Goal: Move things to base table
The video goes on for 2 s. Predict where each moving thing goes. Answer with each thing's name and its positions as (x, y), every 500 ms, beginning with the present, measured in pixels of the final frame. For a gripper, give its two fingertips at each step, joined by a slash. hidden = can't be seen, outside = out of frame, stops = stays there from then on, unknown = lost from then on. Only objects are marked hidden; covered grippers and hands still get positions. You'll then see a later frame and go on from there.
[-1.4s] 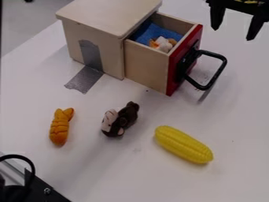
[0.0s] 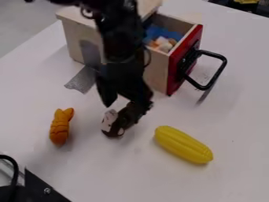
brown plush monkey: (120, 119) (119, 119) (116, 92) (112, 59) (107, 27)
black robot gripper: (108, 107)/(140, 117) (102, 121)/(126, 133) (98, 99)/(119, 109) (94, 67)/(114, 75) (91, 35)/(109, 41)

